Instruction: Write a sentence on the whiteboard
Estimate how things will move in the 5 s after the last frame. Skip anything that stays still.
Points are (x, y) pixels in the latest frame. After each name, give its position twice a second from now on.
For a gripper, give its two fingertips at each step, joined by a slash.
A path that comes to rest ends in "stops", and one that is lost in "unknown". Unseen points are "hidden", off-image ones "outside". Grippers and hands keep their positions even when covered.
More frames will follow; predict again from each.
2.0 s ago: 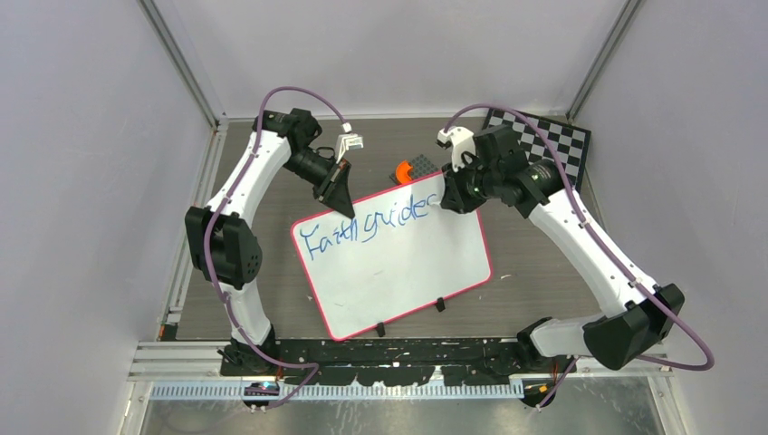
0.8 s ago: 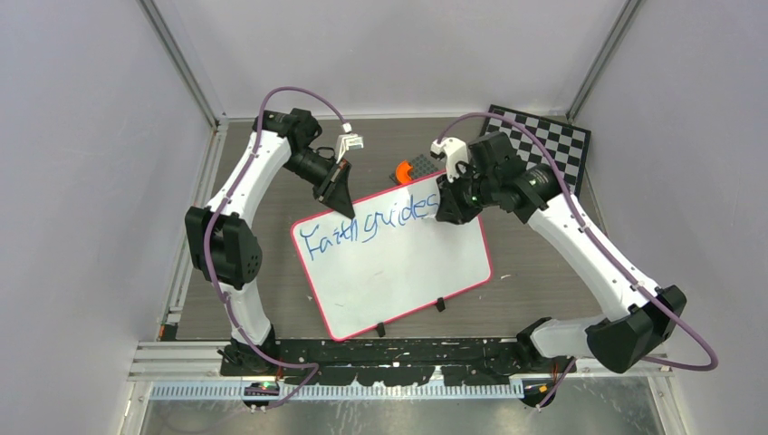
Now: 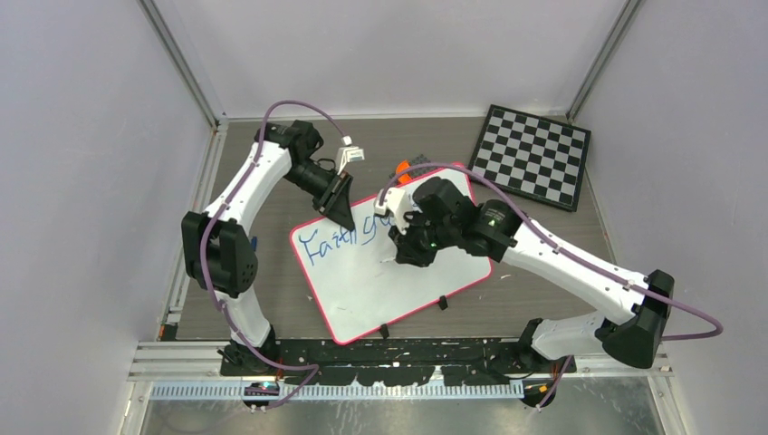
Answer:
white marker pen: (406, 257) (395, 271) (390, 269) (383, 265) (380, 269) (383, 274) (389, 277) (391, 280) (399, 270) (402, 265) (409, 261)
robot's right gripper: (399, 258)/(400, 255) (388, 272)/(389, 269) (387, 267)/(389, 264) (384, 265)/(386, 261) (382, 269)/(384, 266) (389, 273)/(390, 269) (393, 277)/(394, 273) (387, 282)/(388, 278) (395, 269)/(396, 265) (395, 264)/(397, 260) (405, 261)/(406, 257)

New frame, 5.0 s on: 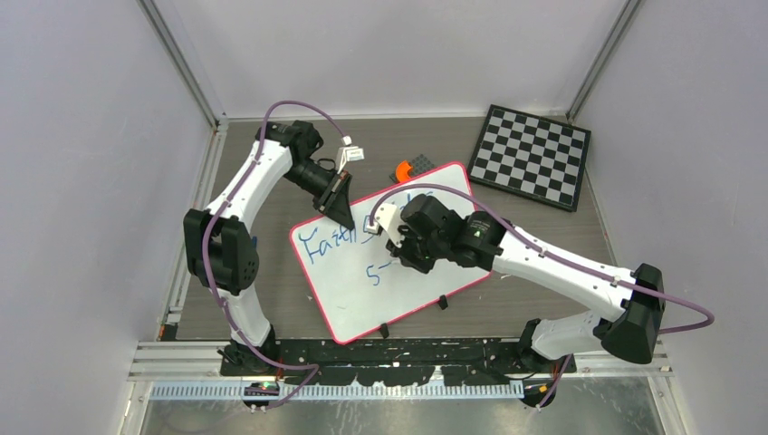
white marker pen: (409, 261) (405, 259) (404, 259) (410, 262) (416, 265) (419, 266) (418, 262) (426, 257) (421, 252) (416, 263) (426, 263)
robot's right gripper: (405, 261)/(406, 257) (396, 257)/(397, 254) (397, 266)/(399, 262) (404, 276)/(405, 273) (412, 273)/(413, 269) (411, 266)/(413, 262) (411, 261)/(412, 258) (420, 257)/(422, 253) (414, 252)/(416, 248) (410, 264)/(412, 261) (423, 264)/(424, 261)

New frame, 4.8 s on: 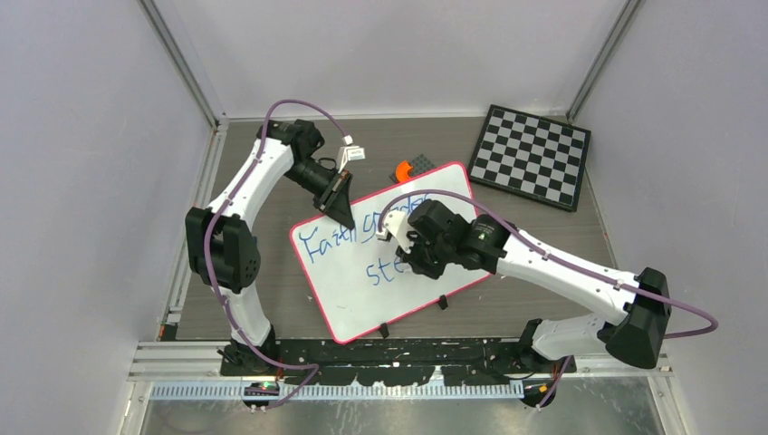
white marker pen: (422, 267) (430, 257) (431, 253) (432, 250) (433, 260) (431, 269) (434, 258) (436, 252) (440, 252) (440, 256) (436, 259)
robot's right gripper: (416, 268)/(418, 265) (422, 257)/(424, 253) (425, 250)/(426, 247) (427, 248)/(428, 245) (429, 257)/(430, 253) (425, 274)/(426, 270) (429, 255)/(430, 252) (429, 252)/(431, 248) (433, 249)/(435, 246) (434, 257)/(436, 254) (428, 262)/(430, 259)

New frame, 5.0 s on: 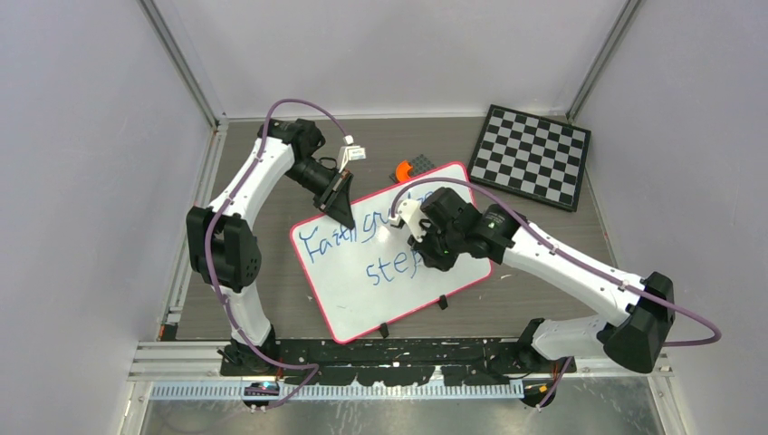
white marker pen: (436, 260) (454, 246) (455, 247) (452, 248) (448, 247) (448, 251) (454, 257) (448, 262) (454, 260) (460, 256) (458, 252)
robot's right gripper: (428, 262)/(430, 259) (447, 244)/(449, 241) (446, 249)/(449, 246) (443, 249)/(446, 246) (439, 246)/(441, 243) (439, 252)/(441, 249) (449, 258)/(451, 255) (437, 265)/(439, 262) (445, 259)/(447, 256) (453, 255)/(455, 252) (452, 256)/(454, 253)

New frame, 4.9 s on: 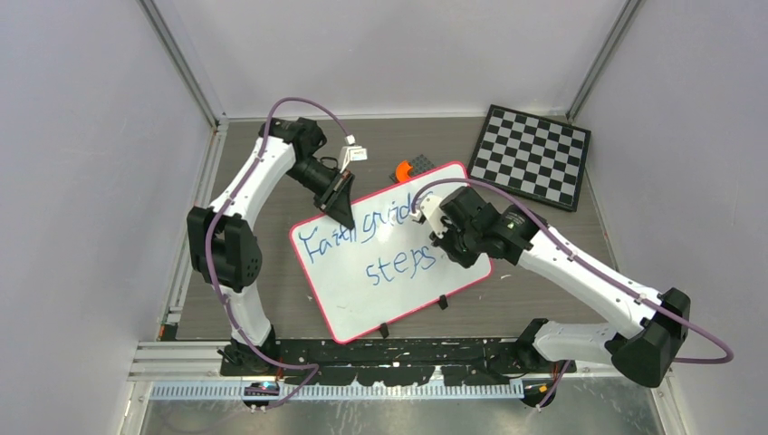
white marker pen: (460, 256) (450, 225) (451, 189) (472, 163) (479, 171) (478, 172) (478, 165) (478, 156) (464, 152) (437, 173) (433, 182)
blue marker cap: hidden hidden (253, 244) (253, 244) (253, 244) (253, 244) (250, 233) (245, 217) hidden hidden hidden
robot's left gripper: (354, 225)/(355, 226) (345, 188)/(354, 197) (251, 155)/(266, 153) (239, 221)/(257, 216) (241, 237)/(254, 237) (249, 242)/(257, 243) (252, 244)/(257, 245) (255, 241)/(256, 241) (279, 149)/(280, 149) (360, 198)/(360, 200) (373, 205)/(373, 207)
robot's right gripper: (453, 256)/(455, 253) (441, 241)/(443, 237) (437, 186)/(439, 184) (467, 158)/(470, 157) (467, 173)/(470, 172) (467, 173)/(470, 172) (467, 173)/(470, 172) (468, 161)/(471, 160) (456, 147)/(458, 147) (424, 180)/(426, 180) (412, 198)/(414, 198)

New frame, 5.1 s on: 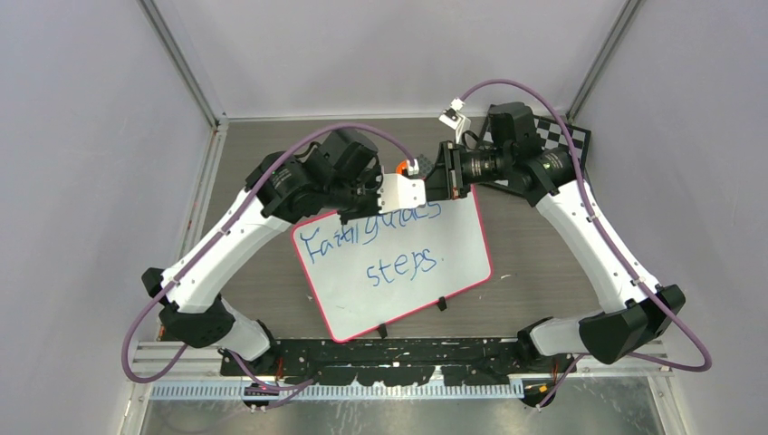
white marker pen: (432, 185) (432, 186) (431, 187) hidden hidden (426, 192) (422, 192) (418, 195) (415, 199) (415, 199) (411, 193)
robot's left gripper: (373, 204)/(373, 206) (375, 206)/(375, 207) (378, 205)/(378, 206) (386, 207)/(386, 209) (387, 212)/(387, 213) (390, 202)/(392, 217) (359, 177)/(370, 211) (378, 199)/(381, 214) (384, 211)/(384, 215) (383, 218)/(384, 221) (383, 212)/(384, 215)
robot's right gripper: (412, 199)/(414, 199) (411, 200)/(412, 200) (409, 202)/(411, 202) (405, 205)/(407, 204) (401, 210)/(402, 209) (406, 207)/(408, 206) (414, 186)/(415, 186) (404, 196)/(405, 196) (403, 201)/(403, 201) (398, 208)/(399, 207) (425, 186)/(433, 179)

